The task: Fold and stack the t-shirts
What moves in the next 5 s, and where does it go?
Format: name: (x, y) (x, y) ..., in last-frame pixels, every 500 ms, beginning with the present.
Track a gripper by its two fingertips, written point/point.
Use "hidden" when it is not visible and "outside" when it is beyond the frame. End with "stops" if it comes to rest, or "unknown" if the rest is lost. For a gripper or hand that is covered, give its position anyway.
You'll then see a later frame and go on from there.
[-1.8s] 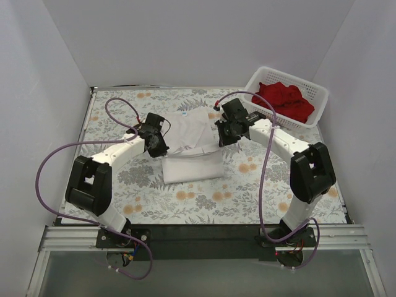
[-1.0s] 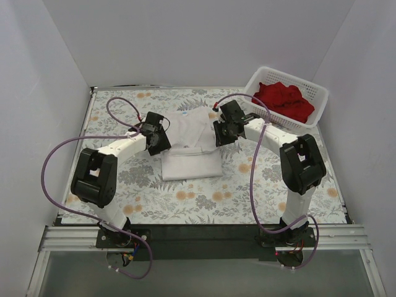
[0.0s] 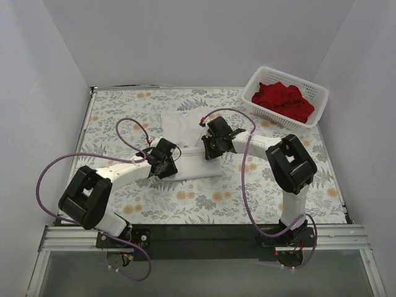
robot's left gripper: (169, 174)/(175, 172) (168, 177)/(173, 175) (166, 181)/(171, 179) (166, 181)/(171, 179) (165, 181)/(171, 178) (164, 162)/(169, 160) (160, 140)/(163, 138) (153, 130)/(159, 124) (161, 146)/(164, 142) (159, 146)/(164, 139) (166, 177)/(171, 173)
robot's right gripper: (206, 157)/(206, 157) (202, 128)/(204, 127) (187, 160)/(189, 158) (179, 156)/(181, 155) (184, 130)/(186, 129) (197, 137)/(199, 136) (205, 142)/(207, 142) (205, 137)/(207, 137) (203, 139)/(205, 139) (210, 139)/(212, 139) (205, 169)/(207, 170)

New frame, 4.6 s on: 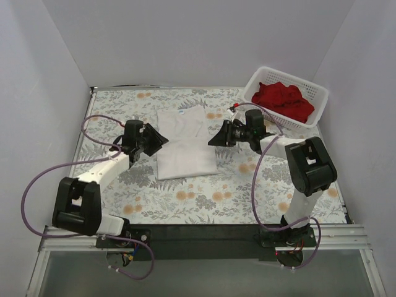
white t-shirt: (185, 144) (184, 144) (183, 148) (180, 151) (181, 153) (182, 154) (185, 155) stops
robot's left gripper: (162, 147)/(168, 141) (166, 177)/(171, 172) (156, 179)/(164, 172) (149, 181)/(159, 174) (150, 186)/(160, 179) (149, 187)/(158, 179) (150, 190)/(158, 184) (154, 190)/(162, 185) (156, 192)/(163, 189) (157, 195)/(164, 192) (162, 193)/(164, 192)
robot's right gripper: (208, 143)/(210, 143) (206, 171)/(208, 171) (212, 172)/(214, 172) (213, 177)/(218, 176) (188, 174)/(192, 173) (197, 174)/(201, 174) (202, 174)/(206, 173) stops

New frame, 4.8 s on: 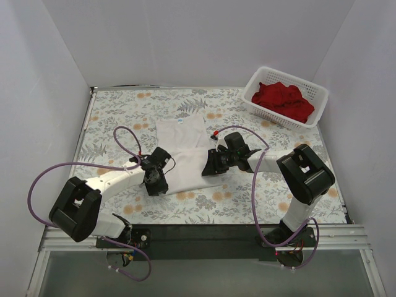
white t-shirt: (186, 155) (186, 155) (186, 155) (186, 155) (186, 155) (186, 155) (192, 167) (206, 187) (208, 176) (210, 165) (208, 160)
robot's left gripper: (158, 194)/(164, 192) (163, 193)/(164, 192) (163, 193)/(164, 192) (163, 193)/(164, 192) (163, 193)/(164, 192) (163, 193)/(165, 192) (171, 200)/(172, 199) (174, 227)/(175, 226) (183, 189)/(184, 189) (188, 171)/(189, 171) (181, 161)/(182, 160)
robot's right gripper: (203, 173)/(207, 172) (205, 173)/(209, 172) (215, 177)/(222, 175) (218, 182)/(225, 180) (219, 182)/(223, 181) (220, 184)/(221, 183) (220, 192)/(220, 192) (242, 221)/(242, 221) (241, 181)/(241, 181) (238, 160)/(238, 160) (235, 149)/(235, 149)

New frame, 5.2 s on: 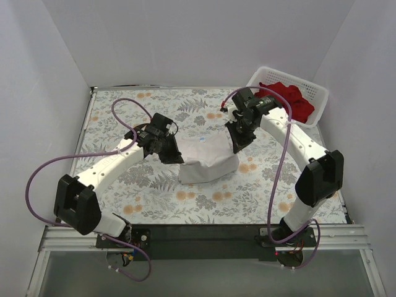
white t-shirt: (207, 159) (209, 175) (211, 184) (213, 181) (213, 179) (213, 177) (213, 177) (212, 174) (210, 170) stops
robot's left gripper: (182, 162)/(183, 162) (186, 202)/(188, 202) (189, 182)/(190, 182) (186, 169)/(187, 169) (184, 162)/(186, 161) (177, 157)/(189, 152) (189, 162)/(193, 161) (193, 156)/(195, 155) (190, 153)/(192, 151) (191, 144)/(193, 143) (183, 146)/(185, 145)
robot's right gripper: (234, 152)/(234, 152) (239, 200)/(239, 200) (235, 182)/(235, 182) (244, 169)/(244, 169) (241, 164)/(241, 164) (238, 151)/(246, 150) (227, 163)/(233, 162) (228, 156)/(232, 157) (231, 146)/(233, 147) (225, 141)/(227, 141) (225, 148)/(227, 150)

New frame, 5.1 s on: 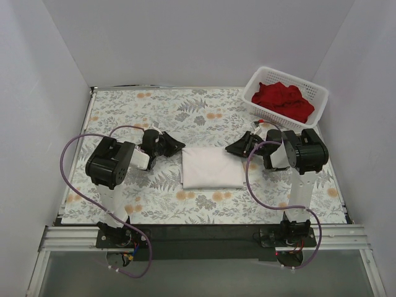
white t-shirt: (212, 168) (213, 168) (214, 168) (215, 168) (215, 168) (216, 168) (225, 167) (237, 165) (276, 160) (298, 157) (305, 156)
robot's left gripper: (184, 146)/(185, 145) (176, 135)/(179, 132) (191, 168)/(194, 166) (186, 179)/(188, 177) (173, 142)/(182, 137) (146, 135)/(160, 131) (140, 138)/(154, 134) (134, 136)/(149, 132) stops
robot's right gripper: (226, 147)/(228, 149) (229, 137)/(231, 138) (231, 168)/(232, 169) (237, 175)/(238, 177) (247, 157)/(252, 159) (241, 172)/(249, 173) (238, 173)/(242, 173) (270, 165)/(270, 165) (309, 158)/(309, 158) (328, 157)/(328, 157) (330, 149)/(341, 149)

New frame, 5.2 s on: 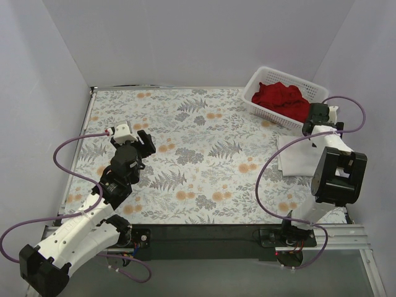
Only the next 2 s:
robot's left gripper: (134, 138)/(149, 134) (131, 138)/(147, 134) (119, 147)/(137, 140) (122, 157)/(140, 149) (121, 156)/(140, 148)
robot's right gripper: (329, 148)/(342, 149) (328, 120)/(354, 132) (308, 144)/(335, 152) (301, 148)/(328, 152) (297, 146)/(323, 150)

